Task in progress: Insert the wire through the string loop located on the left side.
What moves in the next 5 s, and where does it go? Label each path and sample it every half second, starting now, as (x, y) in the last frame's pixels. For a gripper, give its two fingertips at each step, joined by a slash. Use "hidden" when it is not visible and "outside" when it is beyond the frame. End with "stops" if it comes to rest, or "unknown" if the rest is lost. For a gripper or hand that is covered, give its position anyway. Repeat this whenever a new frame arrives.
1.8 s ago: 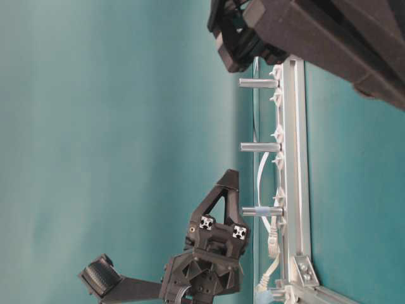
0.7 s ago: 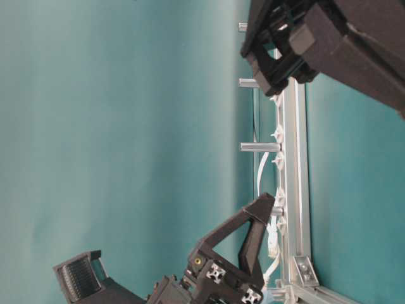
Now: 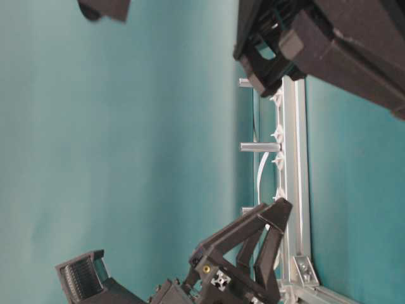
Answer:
left gripper: (287, 201)/(266, 205) (281, 204)/(259, 207) (278, 227)/(257, 225) (281, 248)/(261, 244) (287, 253)/(267, 249) (287, 254)/(267, 249) stops
right gripper: outside (397, 139)/(391, 142) (402, 135)/(399, 137) (404, 132)/(404, 133) outside outside outside outside outside outside outside

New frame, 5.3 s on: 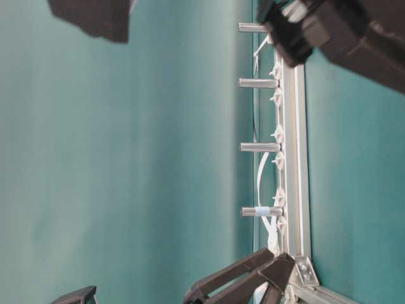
black USB cable: hidden hidden hidden hidden (404, 181) (394, 136) (390, 138) (390, 138) (385, 142) (380, 172) (377, 174)
left gripper: (290, 256)/(270, 250) (297, 260)/(275, 252) (303, 265)/(279, 255) (308, 269)/(282, 257) (309, 270)/(283, 257) (309, 270)/(284, 257) (312, 272)/(285, 258) (314, 273)/(286, 259) (308, 298)/(282, 285) outside outside
right gripper: outside outside outside outside (404, 139)/(404, 143) (399, 141)/(390, 148) (396, 142)/(387, 149) (396, 142)/(386, 149) (392, 146)/(382, 154) (390, 203)/(379, 211) (388, 244)/(377, 250)

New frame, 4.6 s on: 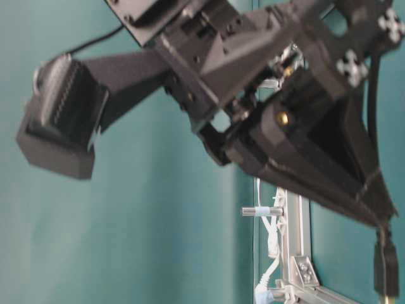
black USB cable: (378, 181) (376, 172) (375, 163) (373, 158) (373, 158) (373, 158) (373, 158) (373, 158) (373, 158) (362, 147) (358, 142)
right gripper: (390, 219)/(379, 226) (387, 252)/(377, 256) (385, 285)/(375, 286) (383, 303)/(373, 303) outside outside outside outside outside outside outside

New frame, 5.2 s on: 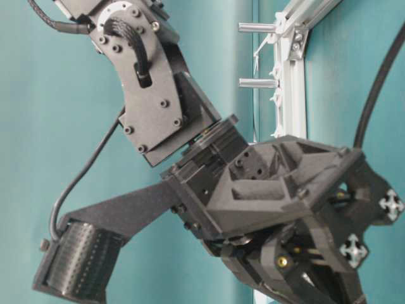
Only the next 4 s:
black USB cable: (359, 143) (372, 198) (386, 252) (398, 295) hidden hidden hidden hidden hidden
right gripper: outside outside outside outside outside outside outside (377, 303)/(320, 303) (283, 300)/(235, 284)

